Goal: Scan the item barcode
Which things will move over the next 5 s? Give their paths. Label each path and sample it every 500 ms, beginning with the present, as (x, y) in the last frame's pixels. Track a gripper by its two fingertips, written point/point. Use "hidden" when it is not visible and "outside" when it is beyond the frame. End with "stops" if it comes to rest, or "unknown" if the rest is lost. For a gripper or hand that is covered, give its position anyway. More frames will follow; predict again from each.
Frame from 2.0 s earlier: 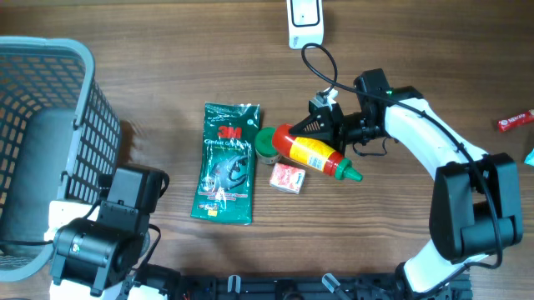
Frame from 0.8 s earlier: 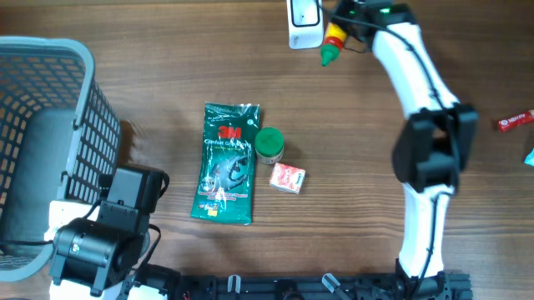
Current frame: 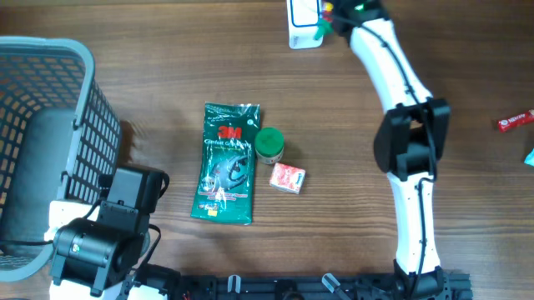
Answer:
red and yellow sauce bottle with green cap: (328, 12) (441, 77) (531, 129) stops
small jar with green lid: (270, 145) (270, 145) (270, 145) (270, 145) (270, 145) (270, 145) (270, 145) (282, 131) (300, 134) (310, 154) (322, 132)
robot's right gripper: outside outside outside (501, 5)/(525, 48) (276, 80)/(320, 88) (251, 130)/(289, 120) (249, 147)/(285, 138) (263, 151)/(288, 147) (295, 122)/(321, 127) (296, 162)/(320, 169) (309, 150)/(333, 156)

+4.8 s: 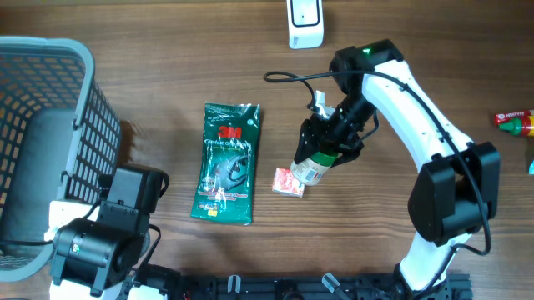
small jar with green lid: (314, 166) (334, 81) hidden hidden (528, 125) (525, 143) (522, 154) stops
small red and white pack: (290, 182) (290, 182) (290, 182) (290, 182) (290, 182) (290, 182) (290, 182) (290, 182) (290, 182) (287, 179) (303, 178)
robot's right gripper: (298, 161)/(322, 167) (326, 72)/(353, 73) outside outside (498, 48)/(524, 65) (522, 146)/outside outside (323, 118)/(361, 134) (290, 188)/(309, 201) (295, 187)/(295, 187) (316, 145)/(343, 149)

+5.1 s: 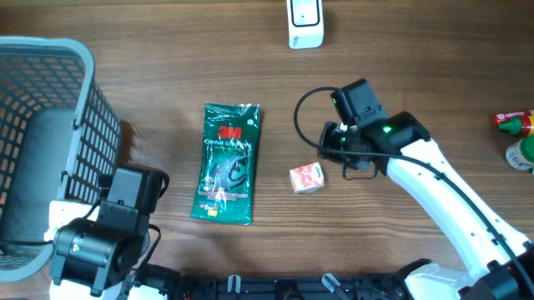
small red and white pack: (306, 178) (306, 178) (280, 184) (253, 190) (268, 173) (298, 109) hidden hidden hidden (526, 101) (526, 101)
robot's right gripper: (320, 147)/(334, 152) (304, 178)/(314, 191) (306, 180)/(306, 180) (253, 174)/(253, 174) (265, 194)/(264, 193) (302, 128)/(302, 128) (340, 25)/(340, 25) (315, 6)/(315, 6) (422, 6)/(423, 6) (510, 82)/outside (337, 60)/(369, 72)

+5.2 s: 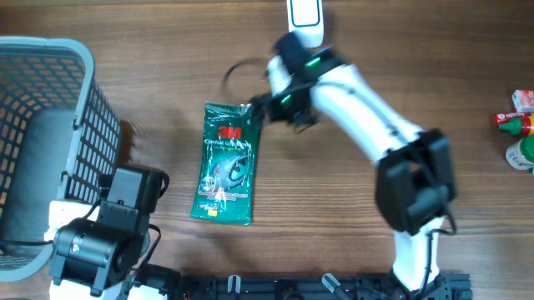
green 3M glove packet: (226, 163) (229, 166) (288, 166) (300, 148) (293, 119) (293, 127) (292, 134) (288, 143) (280, 151) (267, 157) (227, 148)
robot's left gripper: (113, 235)/(118, 185) (113, 235)/(118, 185) (113, 235)/(118, 185) (113, 235)/(118, 185) (133, 222)/(136, 173) (219, 140)/(247, 121) (246, 138)/(282, 138) (241, 134)/(276, 134) (245, 130)/(268, 129) (242, 124)/(242, 124) (178, 137)/(178, 137)
robot's right gripper: (250, 128)/(285, 125) (237, 175)/(251, 173) (289, 174)/(289, 175) (307, 155)/(307, 156) (303, 133)/(304, 132) (302, 156)/(302, 155) (302, 143)/(303, 143) (300, 161)/(300, 161) (297, 169)/(298, 168) (286, 158)/(312, 137) (266, 148)/(289, 120)

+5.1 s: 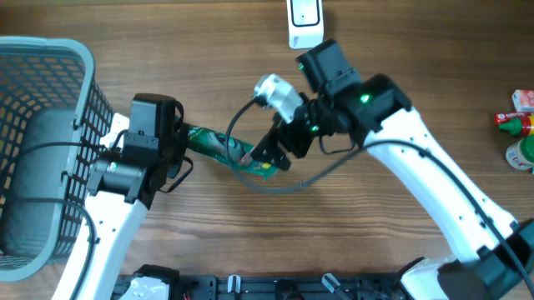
green 3M glove packet: (219, 147) (219, 141) (219, 135) (225, 120) (274, 113) (284, 119) (283, 118) (268, 78) (278, 12) hidden hidden
robot's left gripper: (175, 136)/(176, 136) (177, 131)/(177, 131) (182, 129)/(182, 129) (171, 154)/(177, 121) (151, 172)/(172, 135) (149, 213)/(186, 186) stops
robot's right gripper: (254, 155)/(274, 121) (234, 166)/(252, 120) (227, 156)/(245, 115) (242, 126)/(243, 126) (301, 119)/(301, 119) (300, 133)/(300, 134) (302, 136)/(302, 136) (295, 90)/(295, 89) (294, 5)/(294, 4) (294, 3)/(294, 3) (453, 5)/(454, 5)

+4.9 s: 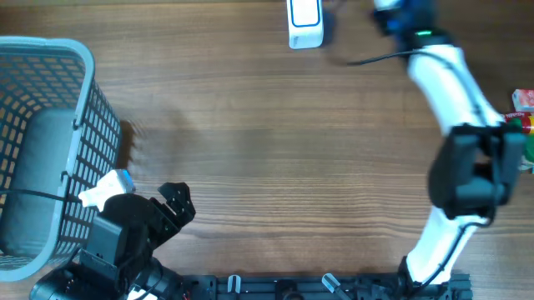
green 3M glove packet: hidden (519, 37) (508, 66) (503, 77) stops
robot's left gripper: (148, 214)/(185, 187) (148, 214)/(185, 187) (148, 214)/(185, 187) (148, 214)/(185, 187) (148, 214)/(185, 187) (148, 214)/(185, 187) (148, 214)/(185, 187) (148, 214)/(185, 187) (148, 214)/(185, 187) (142, 215)/(177, 187) (118, 159)/(154, 145)
robot's right gripper: outside outside (528, 44)/outside (472, 25)/(529, 23) (452, 94)/(504, 104) (425, 103)/(489, 84) (384, 160)/(439, 139) (380, 155)/(423, 148) stops

